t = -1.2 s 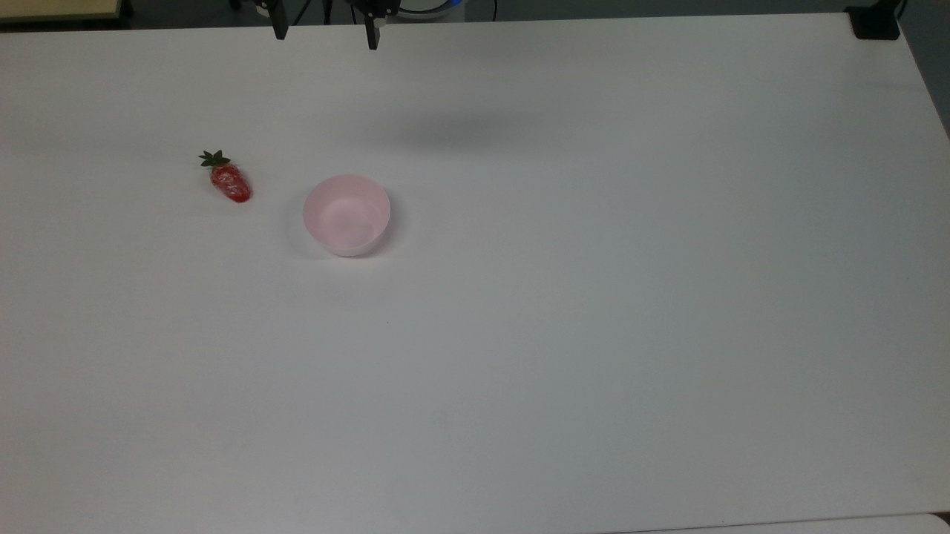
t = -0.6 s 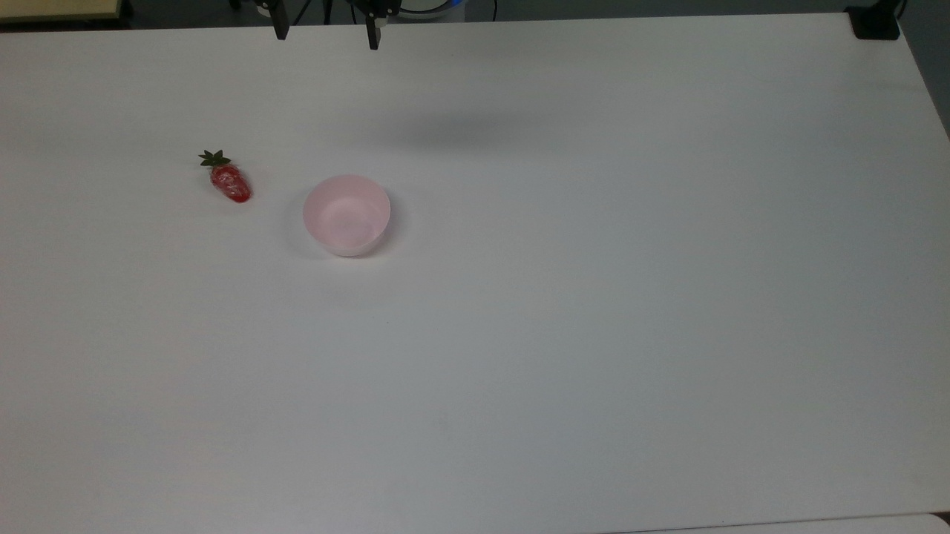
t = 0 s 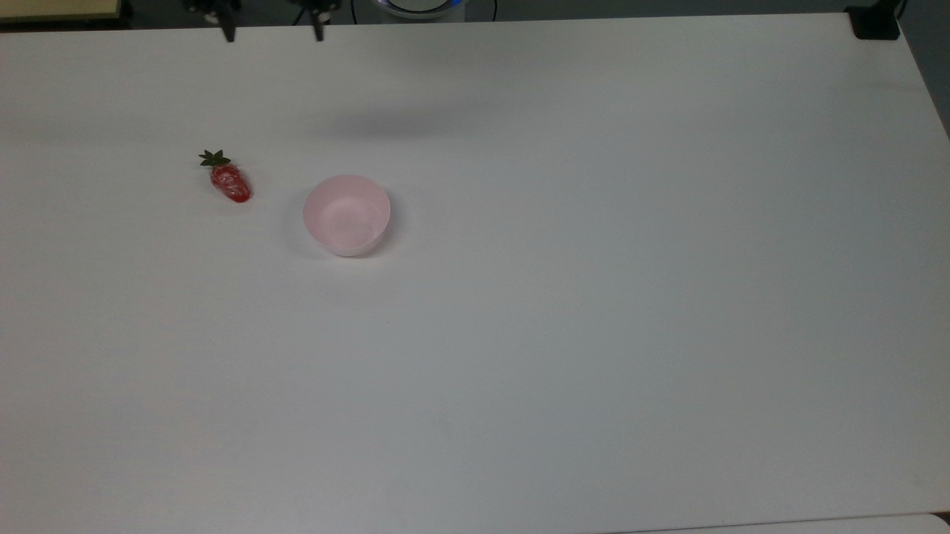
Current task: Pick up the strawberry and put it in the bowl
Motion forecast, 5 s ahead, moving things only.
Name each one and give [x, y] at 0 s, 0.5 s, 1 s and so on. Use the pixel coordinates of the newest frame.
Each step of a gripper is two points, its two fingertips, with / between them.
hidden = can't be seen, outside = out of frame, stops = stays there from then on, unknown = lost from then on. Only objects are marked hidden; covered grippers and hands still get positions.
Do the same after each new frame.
red toy strawberry: [227, 178] [227, 178] [227, 178] [227, 178] [228, 178] [231, 175] [246, 168] [288, 166] [325, 192] [335, 229] [334, 230]
black robot gripper: [230, 42]/[319, 40] [192, 147]/[270, 150] [185, 182]/[258, 171] [201, 203]/[262, 190] [222, 199]/[251, 194] [225, 199]/[256, 192] [240, 193]/[271, 186] [282, 193]/[313, 187] [317, 210]/[354, 204] [319, 226]/[371, 219] [300, 191]/[380, 185]

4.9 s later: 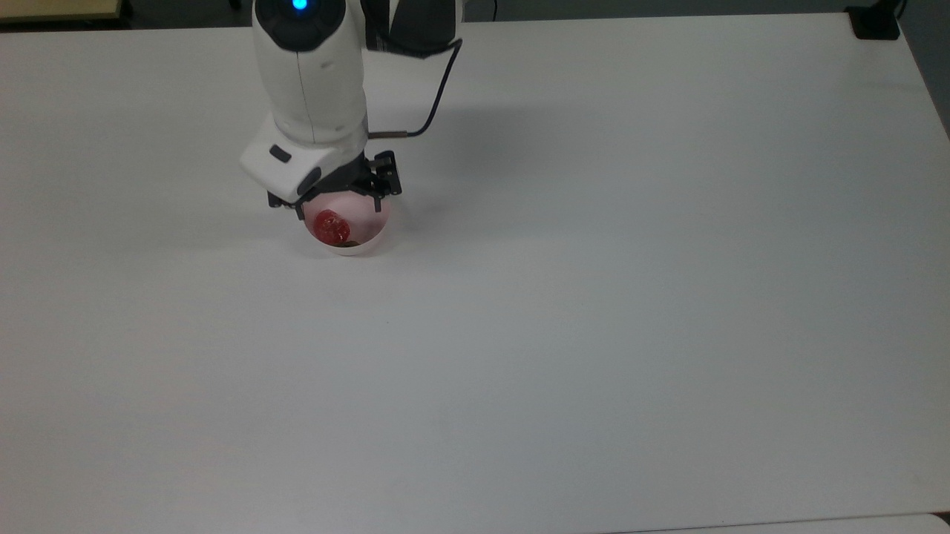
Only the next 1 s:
black robot gripper: [301, 220]/[378, 211] [297, 111]/[384, 114] [308, 33]/[400, 40]

